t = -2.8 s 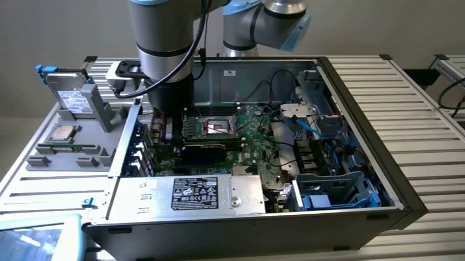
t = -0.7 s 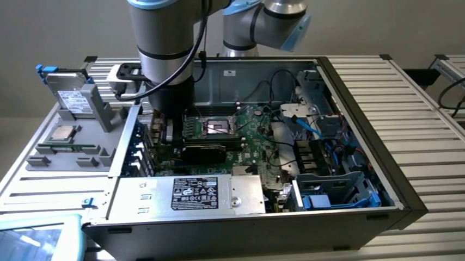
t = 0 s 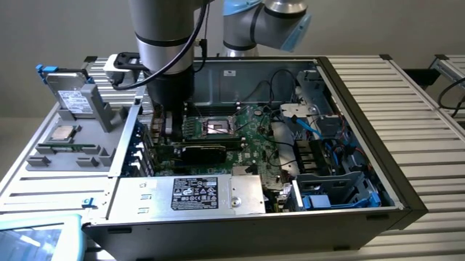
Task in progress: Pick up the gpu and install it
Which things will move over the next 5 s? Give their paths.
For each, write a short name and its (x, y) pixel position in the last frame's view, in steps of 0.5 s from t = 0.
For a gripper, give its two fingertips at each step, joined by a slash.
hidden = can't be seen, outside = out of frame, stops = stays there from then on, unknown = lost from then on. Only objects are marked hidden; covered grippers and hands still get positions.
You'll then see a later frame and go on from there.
gripper: (178, 139)/(177, 140) (188, 138)/(188, 139) (199, 138)/(199, 139) (207, 138)/(207, 138) (209, 138)/(209, 139) (209, 138)/(209, 139) (210, 138)/(210, 139) (210, 141)/(210, 141) (210, 143)/(210, 144) stops

